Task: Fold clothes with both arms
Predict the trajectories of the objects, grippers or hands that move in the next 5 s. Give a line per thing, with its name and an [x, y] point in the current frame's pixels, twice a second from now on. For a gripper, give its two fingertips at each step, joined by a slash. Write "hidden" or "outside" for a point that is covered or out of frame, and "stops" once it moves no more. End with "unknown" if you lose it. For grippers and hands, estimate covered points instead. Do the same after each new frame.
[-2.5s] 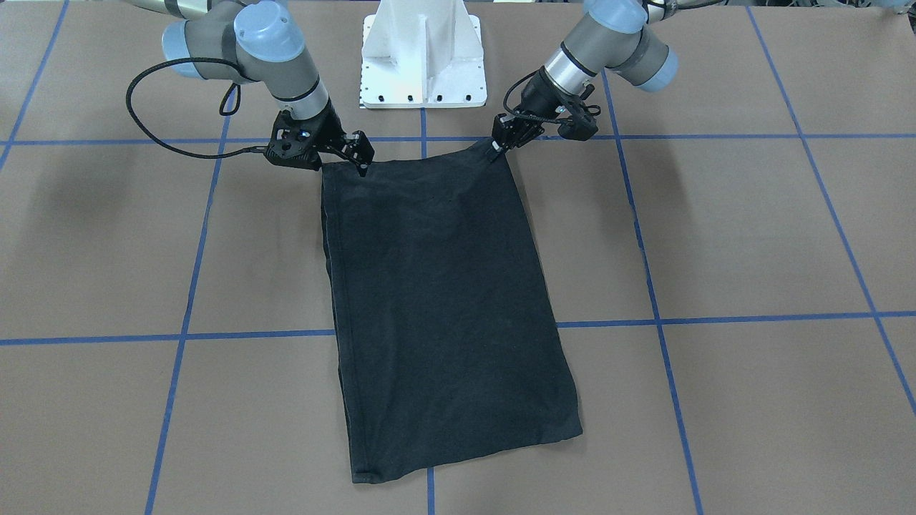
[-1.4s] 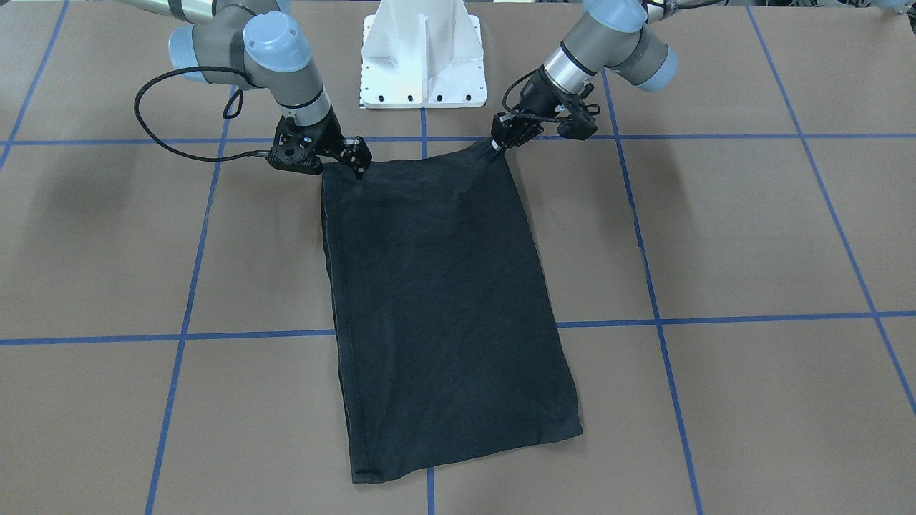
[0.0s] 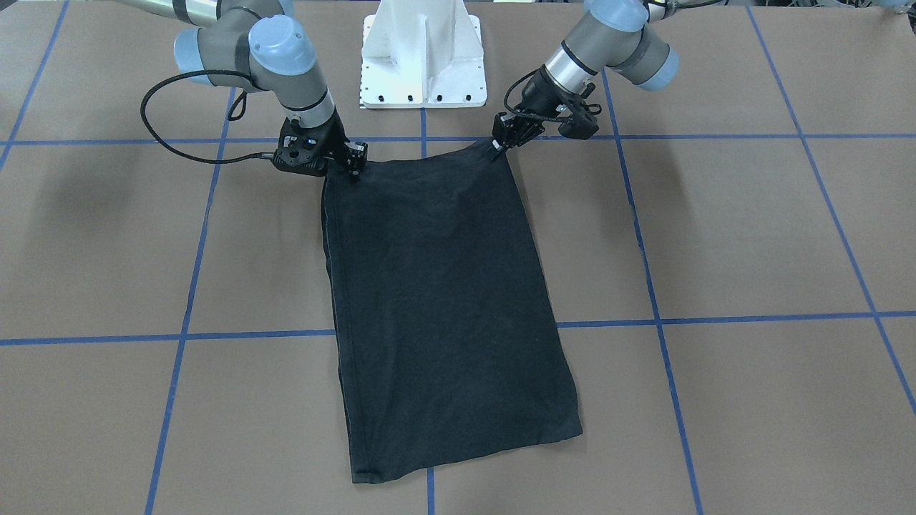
black garment: [442, 312] [442, 312] [442, 310] [442, 285] [443, 256] [445, 260] [449, 268] [458, 304] [468, 328] [478, 347] [488, 367]
robot's left gripper: [490, 159]/[488, 159] [490, 159]/[489, 159] [490, 157]/[489, 157] [502, 142]/[501, 142] [486, 111]/[485, 111] [483, 102]/[482, 102] [505, 156]/[504, 156] [524, 285]/[523, 285] [558, 332]/[557, 332] [564, 356]/[562, 357] [583, 391]/[581, 392]
robot's right gripper: [356, 178]/[330, 174] [349, 177]/[345, 176] [349, 173]/[348, 173] [346, 142]/[345, 142] [351, 109]/[350, 109] [346, 127]/[345, 127] [333, 196]/[333, 196] [341, 289]/[340, 289] [357, 349]/[356, 349] [359, 360]/[358, 359] [363, 368]/[362, 368]

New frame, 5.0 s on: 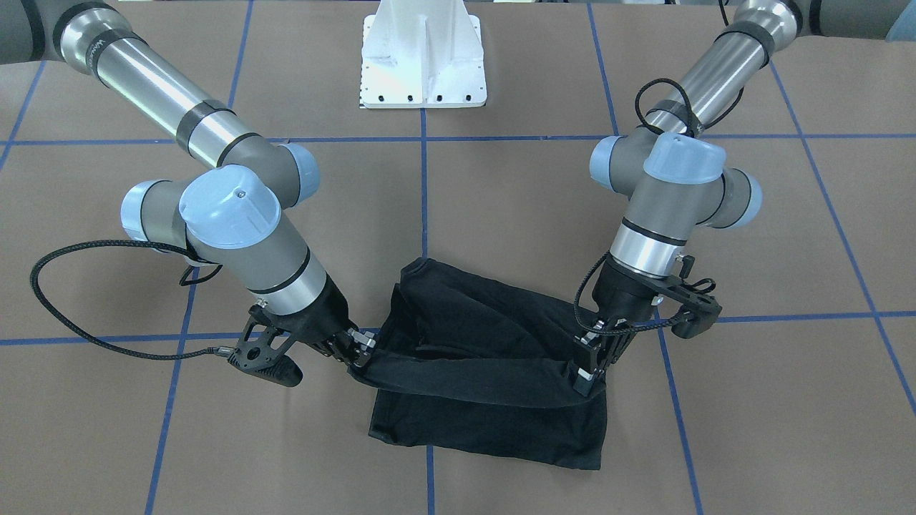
robot's left gripper: [583, 392]/[581, 393] [591, 391]/[570, 401] [598, 384]/[563, 399] [596, 383]/[561, 398] [599, 383]/[564, 398] [604, 385]/[568, 400] [607, 387]/[571, 401] [634, 387]/[596, 400] [659, 383]/[622, 395] [672, 381]/[634, 393] [696, 370]/[655, 377]
robot's right gripper: [363, 369]/[362, 369] [378, 380]/[355, 373] [408, 368]/[357, 357] [423, 347]/[369, 356] [434, 347]/[382, 361] [450, 348]/[403, 363] [444, 350]/[420, 358] [430, 356]/[429, 357] [406, 386]/[405, 386] [400, 397]/[388, 400] [373, 386]/[319, 398]

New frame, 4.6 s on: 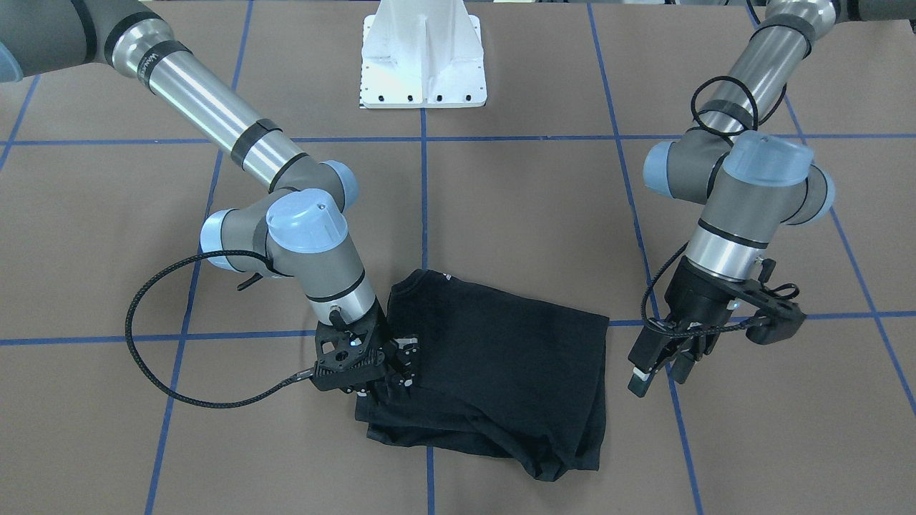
robot's left gripper: [674, 382]/[636, 393] [706, 360]/[662, 365] [806, 336]/[751, 331] [908, 327]/[843, 321] outside/[867, 306] outside outside outside/[906, 194] outside/[911, 193] outside outside
robot's right gripper: [405, 395]/[380, 401] [348, 382]/[291, 395] [236, 380]/[174, 388] [97, 361]/[34, 364] [6, 349]/outside outside outside outside outside outside outside

